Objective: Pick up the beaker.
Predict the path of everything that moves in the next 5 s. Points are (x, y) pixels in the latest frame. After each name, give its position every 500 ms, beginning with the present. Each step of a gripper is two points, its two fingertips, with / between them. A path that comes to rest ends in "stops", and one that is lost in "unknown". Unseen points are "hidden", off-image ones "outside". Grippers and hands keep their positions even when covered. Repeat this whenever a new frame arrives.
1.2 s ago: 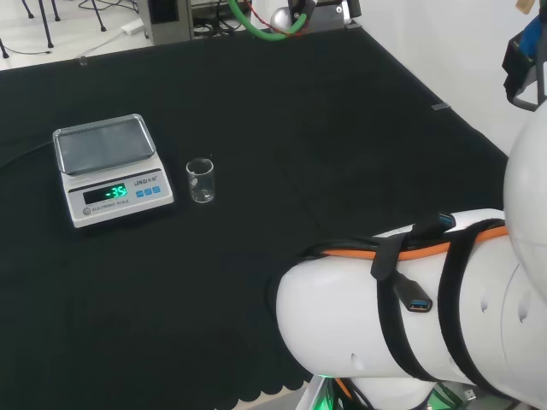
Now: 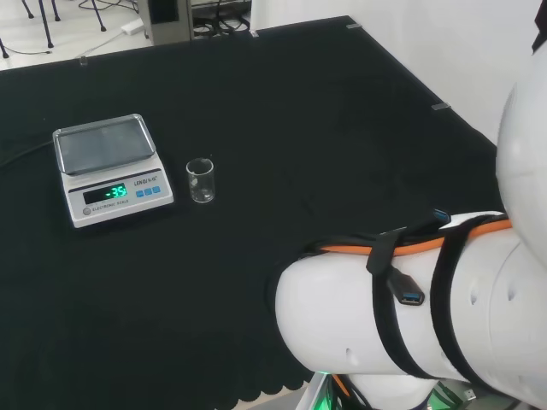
robot gripper: outside outside (240, 46)/(279, 81) (223, 80)/(258, 117) (207, 111)/(236, 154) (195, 148)/(219, 185) (187, 161)/(208, 192) (179, 157)/(201, 184) (172, 154)/(195, 179) (172, 165)/(196, 183) (174, 178)/(200, 186)

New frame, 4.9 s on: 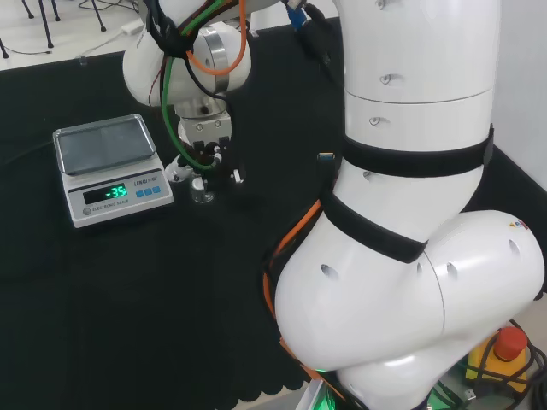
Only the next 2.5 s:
small clear glass beaker: (201, 180) (201, 180) (201, 180) (201, 176) (198, 169) (197, 156)
robot gripper: (174, 176)/(198, 186) (182, 183)/(207, 186) (190, 186)/(215, 188) (190, 183)/(214, 187) (186, 177)/(212, 181) (185, 164)/(213, 170)

